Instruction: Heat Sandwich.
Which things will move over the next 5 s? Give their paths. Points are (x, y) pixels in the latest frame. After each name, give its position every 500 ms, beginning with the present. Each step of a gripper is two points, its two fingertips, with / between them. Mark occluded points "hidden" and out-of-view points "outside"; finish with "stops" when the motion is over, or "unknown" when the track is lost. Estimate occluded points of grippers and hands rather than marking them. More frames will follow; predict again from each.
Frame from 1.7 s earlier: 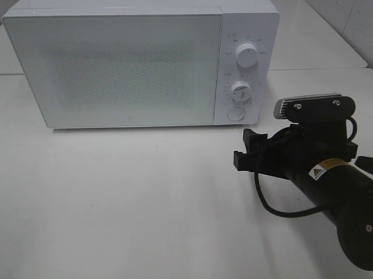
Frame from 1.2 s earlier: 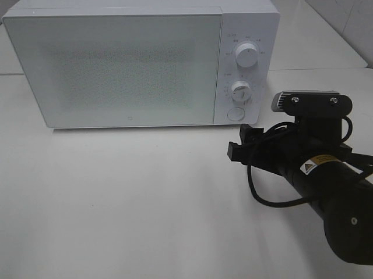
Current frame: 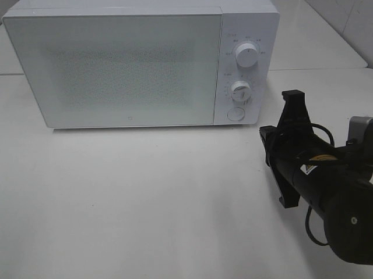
white microwave door: (122, 71) (122, 71) (122, 71) (122, 71) (122, 71) (122, 71) (122, 71) (118, 76) (98, 100) (74, 122) (58, 134)
right gripper: (262, 134)/(262, 128) (253, 137)/(253, 132) (244, 130)/(244, 126) (239, 120)/(239, 115) (231, 115)/(231, 110) (236, 114)/(236, 109) (236, 114)/(236, 109) (234, 114)/(234, 109) (233, 114)/(233, 109) (233, 114)/(233, 109) (232, 117)/(231, 112)

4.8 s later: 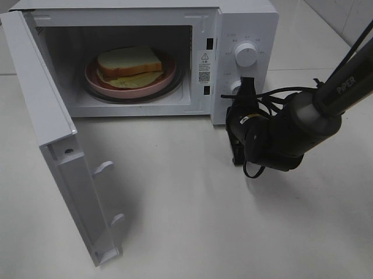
right gripper: (233, 114)/(233, 109) (230, 121)/(229, 116) (227, 127)/(226, 122) (225, 134)/(223, 129) (222, 163)/(223, 158) (225, 188)/(230, 184) (248, 198)/(252, 195) (251, 205)/(253, 200) (264, 213)/(263, 207) (263, 184)/(263, 179) (231, 151)/(231, 146)

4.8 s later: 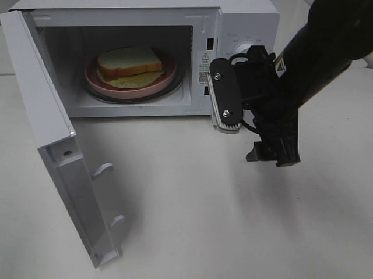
pink plate: (131, 74) (131, 74) (131, 74) (131, 74) (131, 74) (135, 75) (139, 75) (144, 76) (143, 79) (138, 75) (141, 80)
sandwich: (130, 67) (130, 67) (130, 67) (130, 67) (130, 67) (135, 68) (140, 69) (145, 69) (145, 72) (141, 68) (144, 72)
right gripper: (248, 161)/(248, 156) (210, 140)/(210, 135) (174, 122)/(174, 116) (157, 115)/(156, 106) (145, 109)/(143, 96) (146, 106)/(145, 96) (147, 104)/(146, 95) (148, 101)/(147, 95) (153, 104)/(152, 98) (155, 103)/(154, 96) (166, 110)/(164, 103)

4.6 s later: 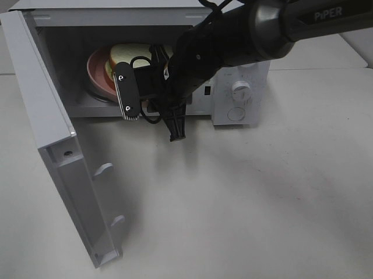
pink plate: (137, 74) (142, 81) (150, 91) (170, 105) (195, 111) (238, 122) (292, 135) (358, 132) (372, 143) (372, 148) hidden
sandwich: (140, 67) (145, 74) (152, 83) (171, 96) (197, 101) (240, 111) (294, 124) (358, 122) (372, 129) hidden hidden
right gripper: (156, 103)/(154, 95) (168, 112)/(167, 105) (184, 125)/(182, 117) (210, 141)/(209, 133) (243, 150)/(242, 141) (290, 163)/(289, 154) (345, 177)/(345, 167) (372, 173)/(372, 164) outside outside outside

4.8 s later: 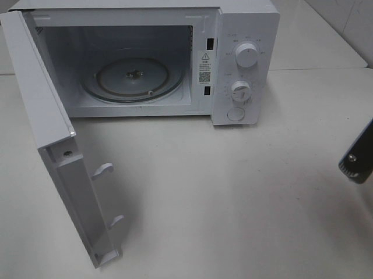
right gripper: outside outside outside (354, 199)/(361, 194) (356, 207)/(363, 202) (350, 212)/(358, 205) (340, 210)/(358, 194) (330, 198)/(353, 180) (338, 184)/(359, 166) outside outside

